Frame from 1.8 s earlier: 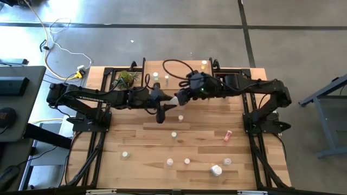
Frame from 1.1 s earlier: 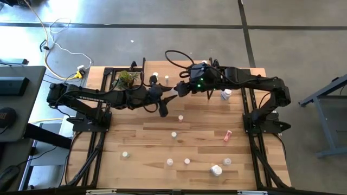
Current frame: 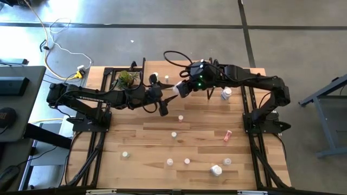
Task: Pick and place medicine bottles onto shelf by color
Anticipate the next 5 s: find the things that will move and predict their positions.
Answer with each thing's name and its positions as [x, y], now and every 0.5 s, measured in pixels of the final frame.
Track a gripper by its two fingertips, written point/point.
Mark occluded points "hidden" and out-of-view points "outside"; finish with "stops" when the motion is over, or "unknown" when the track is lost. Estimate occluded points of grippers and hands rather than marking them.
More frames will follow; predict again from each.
pale pink bottle: [178, 88] hidden hidden hidden hidden hidden hidden [192, 69] stops
robot's left gripper: [175, 86]/[178, 95] [173, 79]/[176, 87] [171, 74]/[175, 81] [170, 72]/[175, 79] stops
robot's right gripper: [178, 86]/[181, 84] [190, 75]/[193, 73] [197, 63]/[200, 60] [191, 65]/[194, 62] [190, 69]/[192, 66] [190, 70]/[193, 67] [189, 71]/[194, 65] [193, 66]/[198, 61] [209, 62]/[216, 56] [224, 71]/[231, 67] [229, 80]/[237, 78]

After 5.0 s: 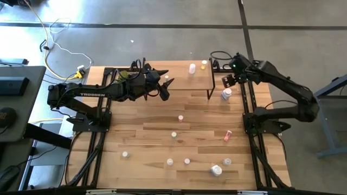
large white bottle with blue label: [226, 94] [226, 94] [226, 94] [226, 94] [226, 94] [226, 94] [227, 89] [228, 76] [219, 64] [213, 66] [208, 73]
robot's right gripper: [229, 80]/[237, 78] [229, 88]/[238, 85] [225, 92]/[234, 89] [224, 92]/[233, 89] [223, 94]/[232, 91] [224, 93]/[229, 91] [226, 89]/[231, 87] [229, 74]/[234, 72] [222, 60]/[227, 57] [206, 73]/[209, 68] [205, 80]/[206, 75]

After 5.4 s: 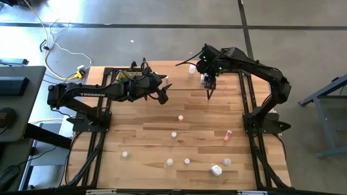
small green bottle with white cap: [174, 135] [174, 135] [174, 135] [174, 135] [174, 135] [174, 135] [174, 135] [174, 135] [174, 135] [176, 134] [184, 124]
robot's left gripper: [167, 76]/[172, 83] [169, 80]/[173, 87] [170, 84]/[174, 92] [174, 98]/[176, 107] [169, 117]/[169, 126] [171, 127]/[171, 136] [175, 130]/[175, 138] [175, 131]/[175, 139] [176, 133]/[176, 137] [176, 133]/[176, 136] [187, 124]/[187, 127]
robot's right gripper: [205, 80]/[206, 74] [205, 80]/[207, 71] [205, 77]/[209, 69] [204, 77]/[209, 71] [200, 83]/[206, 78] stops

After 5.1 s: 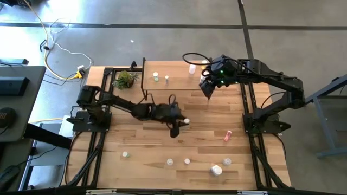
small green bottle with white cap: [186, 122] [187, 94] [181, 71] [170, 60] [161, 59] [155, 58] [152, 60] [151, 63] stops
robot's left gripper: [189, 120]/[189, 123] [191, 92]/[192, 95] [183, 65]/[184, 67] [172, 59]/[173, 62] [163, 59]/[164, 61] [155, 59]/[157, 61] [152, 60]/[154, 63] [152, 60]/[153, 63] [152, 62]/[153, 64] stops
robot's right gripper: [200, 85]/[205, 80] [198, 78]/[205, 73] [200, 70]/[207, 65] [203, 65]/[210, 60] [205, 62]/[212, 57] stops

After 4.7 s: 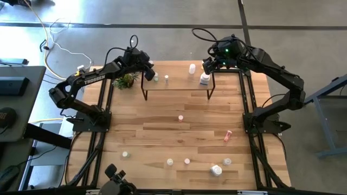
robot's left gripper: [151, 62]/[153, 65] [150, 61]/[154, 65] [146, 56]/[151, 61] [147, 64]/[151, 69] [155, 78]/[157, 84] [158, 100]/[158, 107] [157, 108]/[157, 115] stops
robot's right gripper: [203, 60]/[210, 56] [203, 60]/[210, 56] [202, 65]/[209, 61] [205, 80]/[210, 75] [205, 97]/[210, 91] [199, 121]/[203, 113] [196, 146]/[197, 136] [192, 160]/[192, 150] [187, 165]/[186, 155] stops

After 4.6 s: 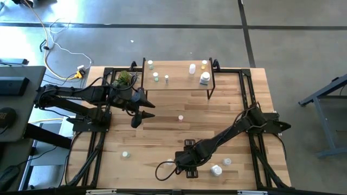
small pink bottle with white cap: hidden hidden hidden hidden hidden hidden [184, 105] [188, 89] [192, 72] [190, 79] hidden
robot's left gripper: [155, 108]/[155, 115] [155, 108]/[155, 115] [155, 108]/[155, 115] [155, 108]/[155, 115] [155, 105]/[155, 113] [154, 102]/[155, 109] [152, 94]/[155, 101] [151, 87]/[154, 93] [150, 84]/[153, 90] stops
robot's right gripper: [187, 166]/[186, 156] [187, 164]/[187, 156] [187, 166]/[187, 158] [187, 164]/[187, 160] [186, 160]/[187, 156] [183, 135]/[184, 131] [185, 103]/[187, 100] [191, 77]/[192, 73] [193, 69]/[195, 66] [191, 81]/[192, 78] [192, 76]/[194, 73]

